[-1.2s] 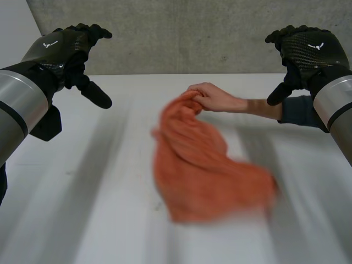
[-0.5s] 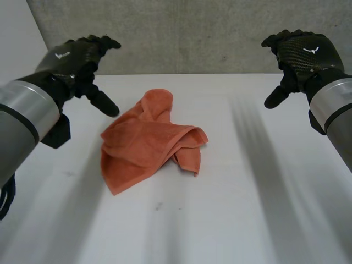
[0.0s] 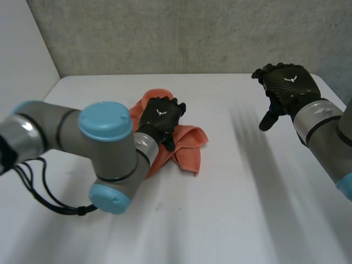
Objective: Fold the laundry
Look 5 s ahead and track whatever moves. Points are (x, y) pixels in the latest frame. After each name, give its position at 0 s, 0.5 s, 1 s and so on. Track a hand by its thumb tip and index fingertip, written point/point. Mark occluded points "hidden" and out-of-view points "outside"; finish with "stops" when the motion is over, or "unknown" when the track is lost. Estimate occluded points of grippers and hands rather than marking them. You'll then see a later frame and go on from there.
orange towel: (150, 141) (159, 121) (134, 105) (123, 104) (121, 113) (136, 112) (184, 137) (185, 164) (186, 164) (184, 165) (181, 167)
left robot hand: (171, 149)/(184, 107) (149, 84)/(158, 47) outside outside outside outside (91, 115)/(89, 85) (98, 176)/(106, 128) (106, 190)/(123, 139) (91, 186)/(105, 147) (93, 164)/(101, 146)
right robot hand: (262, 128)/(253, 76) (261, 133)/(254, 84) (193, 157)/(188, 118) (182, 191)/(172, 148) (208, 229)/(190, 175) (185, 176)/(190, 149) (274, 111)/(272, 100) (262, 145)/(259, 133) (263, 147)/(259, 135) (265, 157)/(260, 145) (266, 163)/(257, 151)

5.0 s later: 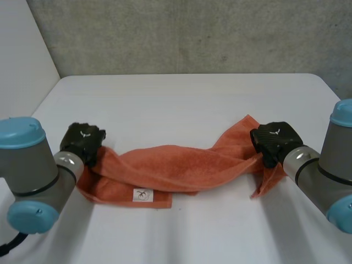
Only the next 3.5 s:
orange towel: (181, 167) (180, 156) (180, 146) (180, 141) (182, 136) (185, 118) (186, 87) (187, 62)
left robot hand: (93, 164)/(101, 146) (90, 163)/(96, 146) (87, 161)/(91, 146) (82, 167)/(84, 152) (64, 164)/(66, 148) (45, 133)/(48, 115) (49, 104)/(51, 85) (52, 80)/(53, 61)
right robot hand: (266, 163)/(257, 151) (266, 168)/(259, 154) (267, 173)/(261, 158) (282, 174)/(279, 162) (300, 156)/(295, 144) (318, 132)/(310, 116) (318, 107)/(309, 87) (318, 88)/(309, 64)

